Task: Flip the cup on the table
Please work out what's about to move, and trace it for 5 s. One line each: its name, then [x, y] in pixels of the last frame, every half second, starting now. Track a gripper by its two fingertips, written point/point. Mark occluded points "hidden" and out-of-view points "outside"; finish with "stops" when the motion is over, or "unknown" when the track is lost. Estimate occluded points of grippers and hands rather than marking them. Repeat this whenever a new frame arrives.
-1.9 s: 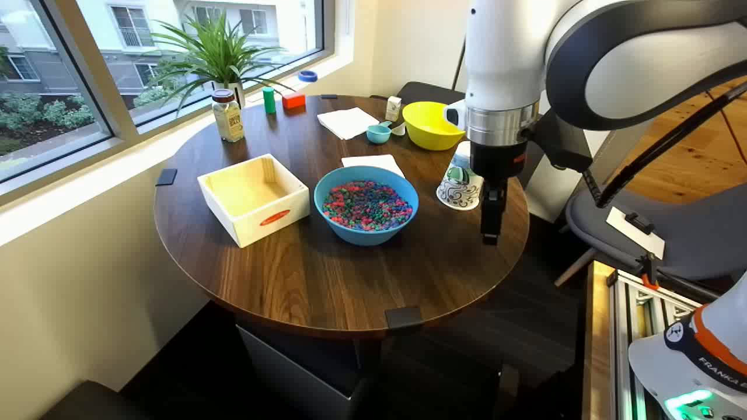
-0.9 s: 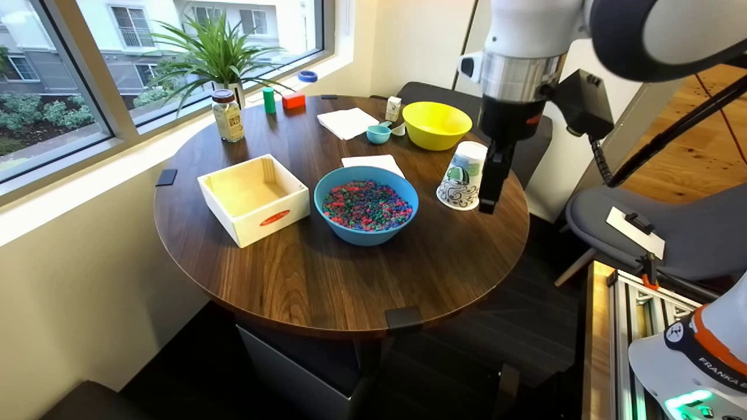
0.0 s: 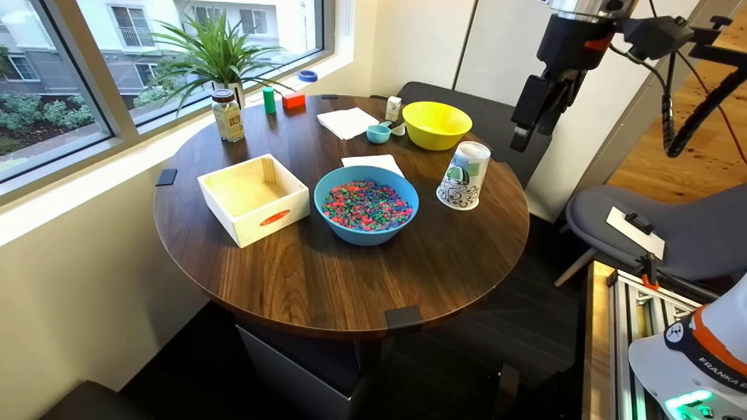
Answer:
gripper: [542, 134]/[518, 149] [547, 124]/[517, 127] [540, 128]/[503, 122] [518, 137]/[480, 127] [507, 140]/[468, 129] [495, 148]/[456, 137] [492, 150]/[452, 137] [495, 153]/[454, 140] [492, 155]/[452, 144] [484, 157]/[452, 149] [477, 154]/[454, 148]

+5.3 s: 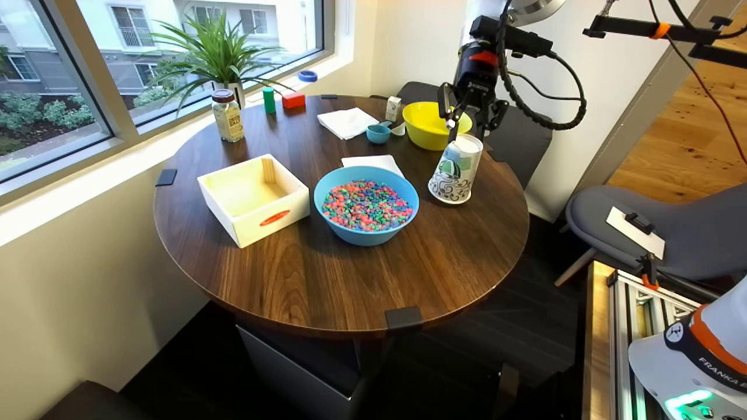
patterned paper cup: [455, 170] [470, 165] [466, 167] [459, 171] [453, 174] [472, 176] [494, 182] [493, 182] [479, 178] [464, 174] [465, 174]
gripper: [477, 150]/[455, 145] [491, 143]/[467, 144] [481, 137]/[458, 143] [467, 145]/[444, 150] [477, 145]/[442, 153] [486, 136]/[443, 144] [490, 132]/[447, 139] [492, 135]/[454, 138] [509, 136]/[479, 140] [511, 136]/[489, 138] [496, 138]/[480, 137]

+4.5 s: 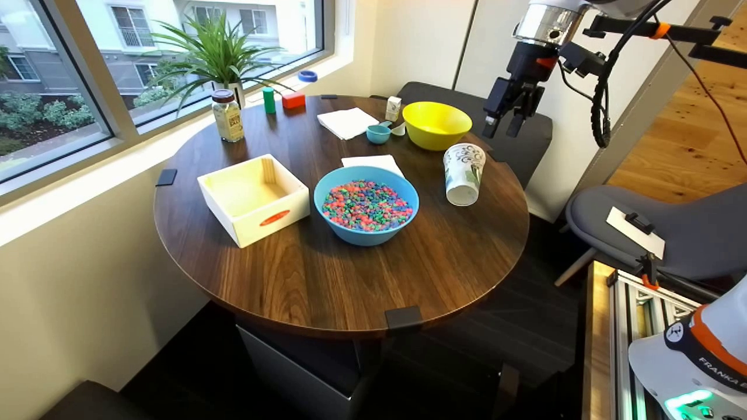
gripper: [510, 136]/[489, 138] [495, 139]/[479, 138] [481, 152]/[468, 150] [471, 161]/[463, 160] [461, 151]/[459, 151] [462, 146]/[461, 146] [461, 154]/[460, 155] [457, 156]/[456, 157] [453, 152]/[452, 153] [461, 149]/[449, 157] [481, 123]/[449, 140]

